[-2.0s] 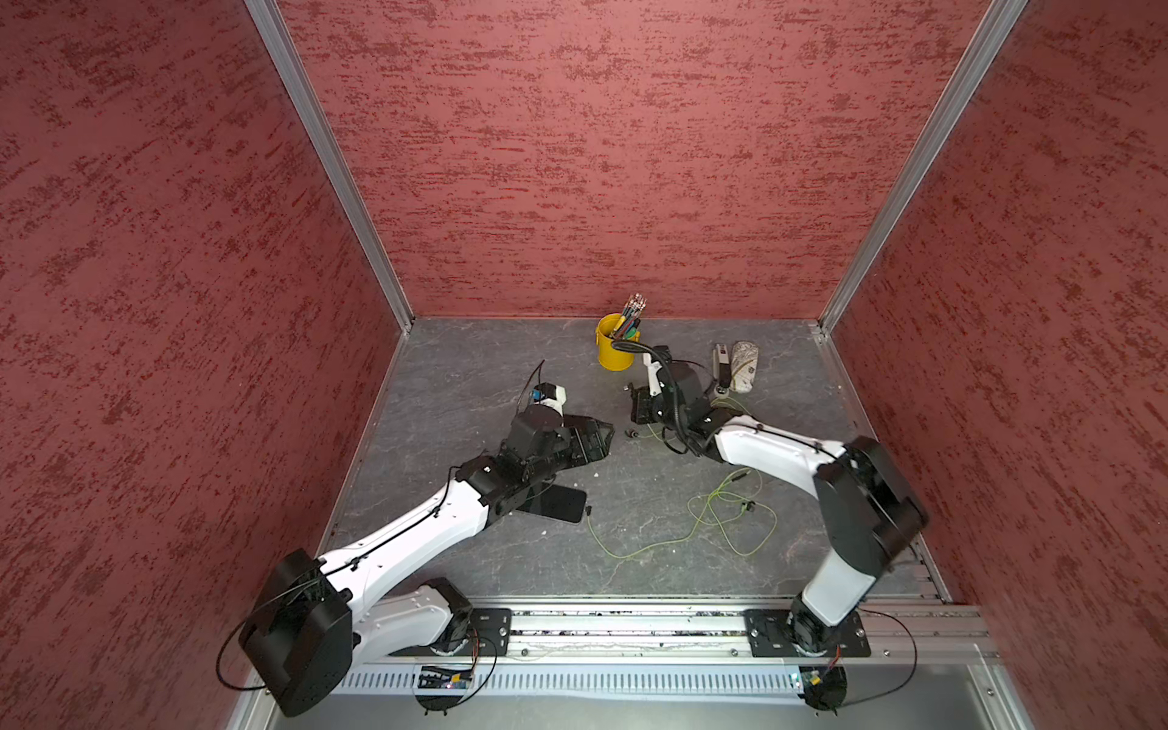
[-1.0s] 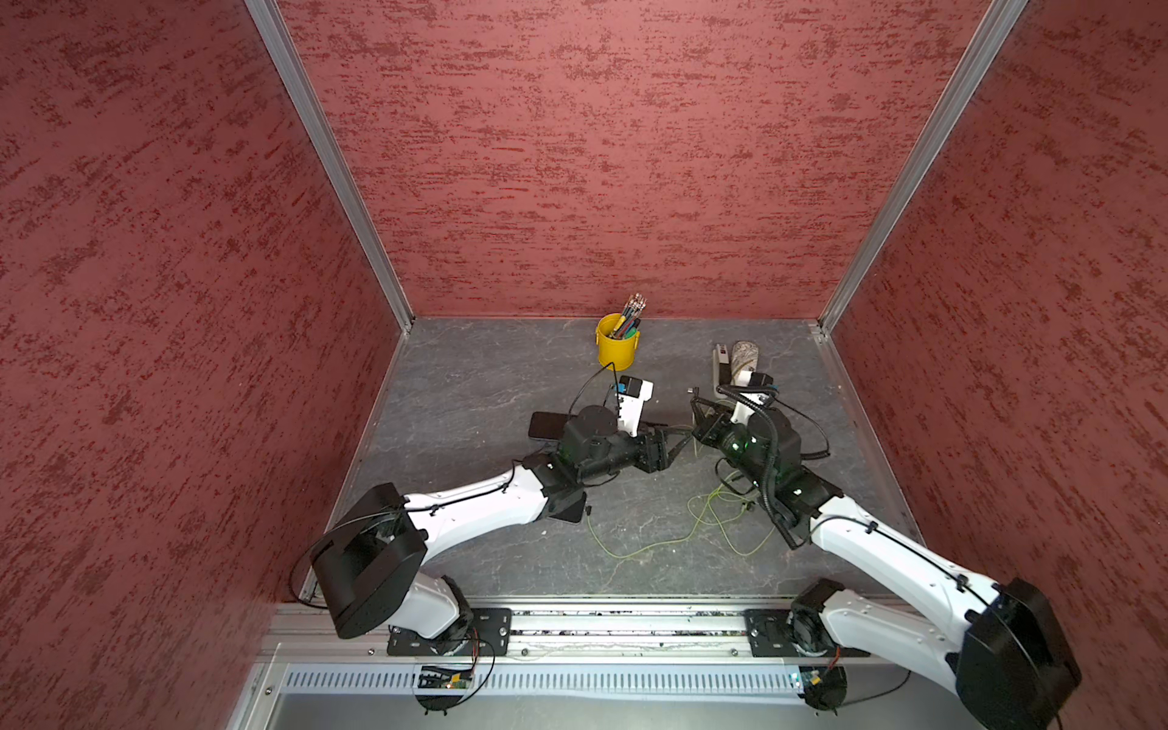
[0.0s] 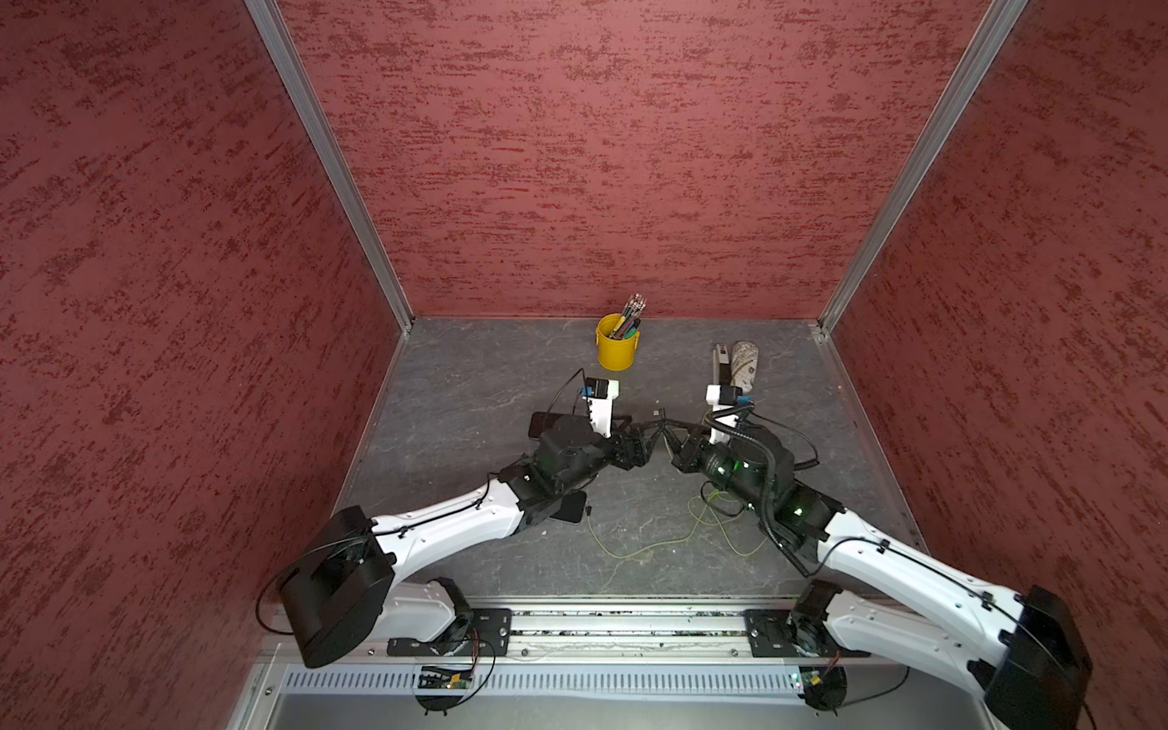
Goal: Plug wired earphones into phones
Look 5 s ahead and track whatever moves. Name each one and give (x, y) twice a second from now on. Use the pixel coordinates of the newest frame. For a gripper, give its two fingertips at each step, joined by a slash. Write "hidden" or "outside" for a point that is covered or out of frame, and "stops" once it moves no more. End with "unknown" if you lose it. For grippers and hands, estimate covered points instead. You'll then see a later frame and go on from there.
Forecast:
robot's left gripper: (633, 418)/(663, 426) (636, 426)/(667, 437) (626, 449)/(655, 462) (651, 427)/(673, 436) (660, 424)/(661, 425) (675, 442)/(675, 442) (675, 446)/(675, 446) (674, 446)/(675, 447) (674, 446)/(674, 446) (607, 423)/(644, 431) (542, 450)/(575, 416)
robot's right gripper: (659, 424)/(660, 424) (651, 423)/(651, 423) (657, 417)/(658, 417) (651, 417)/(651, 417) (657, 416)/(669, 415) (667, 401)/(675, 395) (654, 406)/(660, 404) (655, 409)/(660, 407) (658, 409)/(659, 409) (657, 405)/(659, 405) (629, 433)/(631, 433)

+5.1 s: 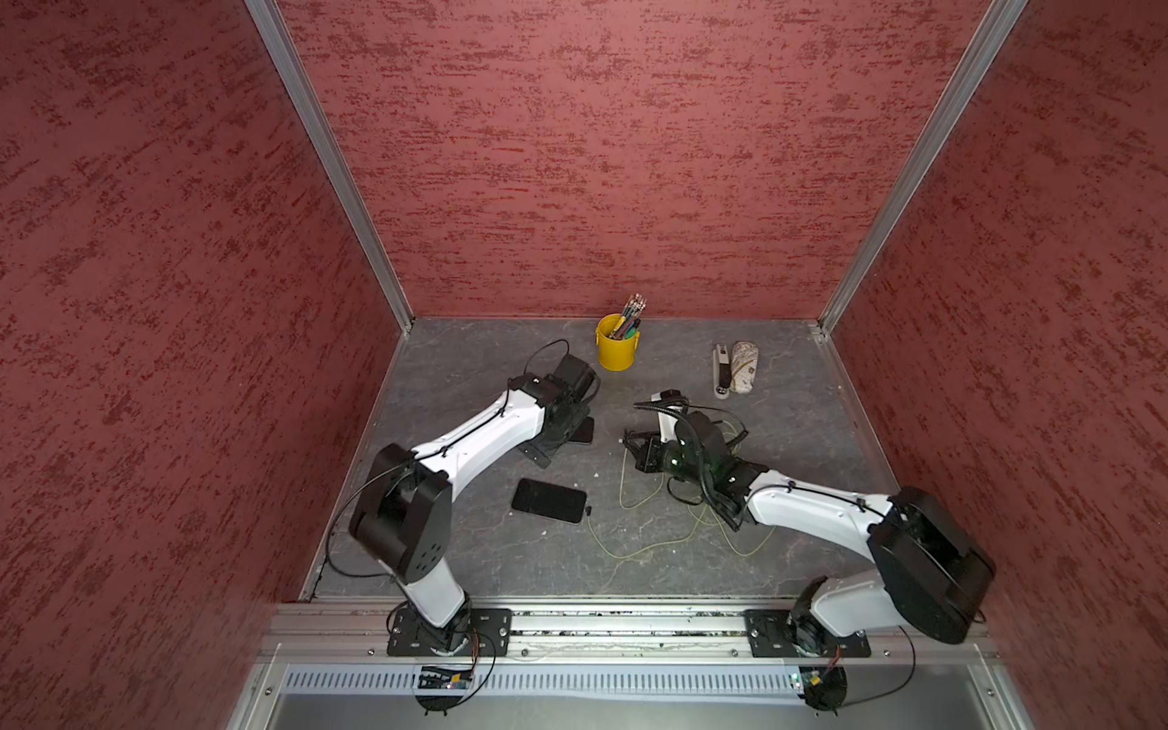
black smartphone: (562, 427) (562, 427) (562, 427) (561, 430) (560, 434) (564, 443) (569, 451) stops
robot's left gripper: (542, 454)/(571, 418) (555, 454)/(570, 417) (562, 447)/(574, 413) (562, 448)/(573, 417) (564, 447)/(573, 422) (565, 460)/(576, 433) (574, 466)/(585, 439) stops
robot's right gripper: (625, 438)/(627, 438) (621, 450)/(623, 450) (620, 451)/(622, 451) (623, 456)/(625, 456) (624, 458)/(626, 459) (620, 465)/(622, 466) stops

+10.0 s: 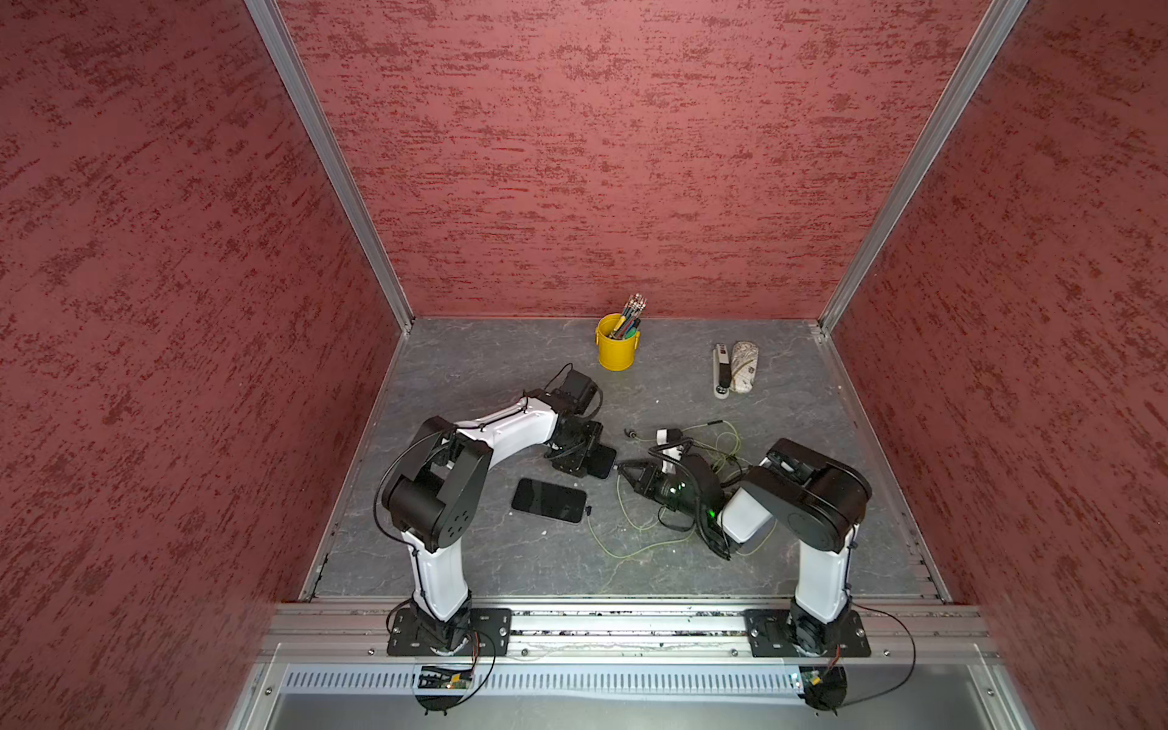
black smartphone: (582, 456) (582, 456) (581, 454) (578, 450) (558, 457) (548, 450) stops
robot's left gripper: (585, 473)/(597, 444) (585, 473)/(597, 444) (585, 471)/(596, 442) (584, 467)/(593, 437) (564, 474)/(572, 445) (552, 465)/(559, 437) (561, 461)/(574, 422) (480, 398)/(520, 374) (426, 443)/(472, 425) (436, 429)/(477, 417) (458, 407)/(499, 403)
robot's right gripper: (622, 464)/(623, 465) (620, 463)/(622, 464) (619, 459)/(620, 460) (614, 452)/(616, 453) (610, 439)/(626, 449) (631, 430)/(651, 439) (671, 429)/(705, 442) (742, 407)/(793, 418) (801, 423)/(849, 447) (794, 413)/(841, 431) (781, 400)/(827, 412)

